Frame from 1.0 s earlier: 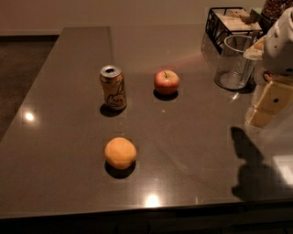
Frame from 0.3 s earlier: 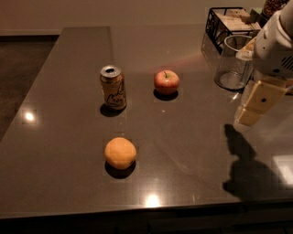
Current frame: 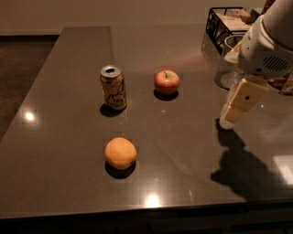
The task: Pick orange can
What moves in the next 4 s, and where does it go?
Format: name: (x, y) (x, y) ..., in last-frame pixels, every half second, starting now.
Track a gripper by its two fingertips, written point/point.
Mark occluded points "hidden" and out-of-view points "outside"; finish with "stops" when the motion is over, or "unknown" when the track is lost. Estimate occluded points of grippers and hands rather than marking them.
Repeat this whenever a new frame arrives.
orange soda can: (113, 88) (113, 88) (113, 88) (113, 88) (112, 89) (109, 90) (107, 91) (103, 80) (99, 70)
robot gripper: (225, 126)/(226, 58) (200, 122)/(206, 62) (172, 116)/(183, 62) (144, 108)/(159, 61) (125, 104)/(140, 64) (111, 101)/(124, 70) (96, 98)/(107, 75) (92, 86)/(103, 63) (88, 74)/(99, 51)

